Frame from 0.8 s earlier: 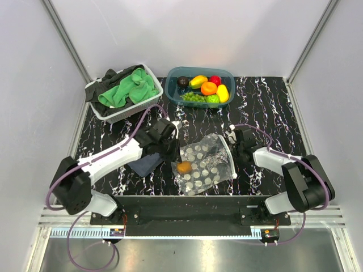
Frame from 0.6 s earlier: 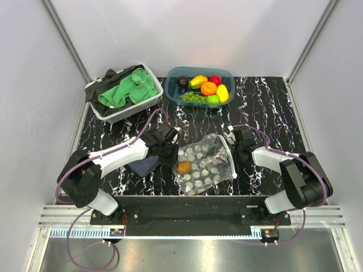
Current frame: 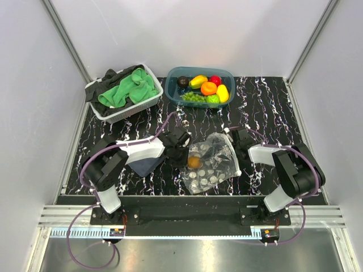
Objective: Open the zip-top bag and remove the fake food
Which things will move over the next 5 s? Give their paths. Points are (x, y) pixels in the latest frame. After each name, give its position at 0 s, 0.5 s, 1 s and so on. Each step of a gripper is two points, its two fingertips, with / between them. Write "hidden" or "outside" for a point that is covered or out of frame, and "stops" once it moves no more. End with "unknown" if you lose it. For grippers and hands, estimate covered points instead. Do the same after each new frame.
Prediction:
clear zip-top bag with white dots: (210, 163) (209, 161) (208, 159) (208, 158) (207, 159) (207, 159) (206, 158) (202, 158) (208, 160) (206, 163) (205, 167)
orange-brown fake fruit: (194, 163) (194, 161) (199, 159) (199, 157) (201, 153) (202, 150) (202, 150) (205, 152) (210, 151) (207, 152) hidden
robot's left gripper: (186, 169)/(187, 169) (187, 162)/(187, 162) (190, 162)/(191, 162) (192, 163)/(192, 163) (190, 147)/(203, 149) (213, 133)/(228, 136) (216, 131)/(229, 133) (212, 131)/(222, 133) (211, 136)/(221, 138) (208, 140)/(222, 146) (210, 150)/(223, 159)
robot's right gripper: (200, 160)/(207, 167) (198, 156)/(205, 163) (197, 156)/(205, 163) (199, 157)/(203, 160) (202, 153)/(205, 156) (203, 151)/(206, 154) (203, 150)/(206, 153) (205, 152)/(209, 156) (209, 152)/(214, 155) (207, 153)/(211, 156) (205, 152)/(209, 155)

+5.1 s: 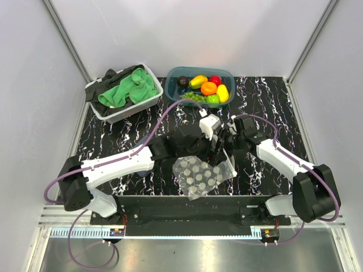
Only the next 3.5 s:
clear zip-top bag with white dots: (204, 168) (203, 168) (201, 162) (194, 139) (191, 137) stops
orange-brown fake fruit: hidden hidden hidden (212, 139) (222, 104) (210, 84) (201, 84) (196, 87)
robot's left gripper: (212, 148)/(226, 158) (217, 152)/(222, 156) (215, 150)/(215, 150) (206, 139)/(206, 139) (202, 140)/(203, 140) (184, 139)/(190, 142) (176, 144)/(185, 149) (180, 144)/(190, 149)
robot's right gripper: (205, 151)/(209, 155) (205, 146)/(210, 150) (206, 147)/(211, 150) (210, 139)/(215, 141) (225, 102)/(230, 104) (209, 84)/(214, 87) (204, 89)/(217, 96) (217, 118)/(231, 125)

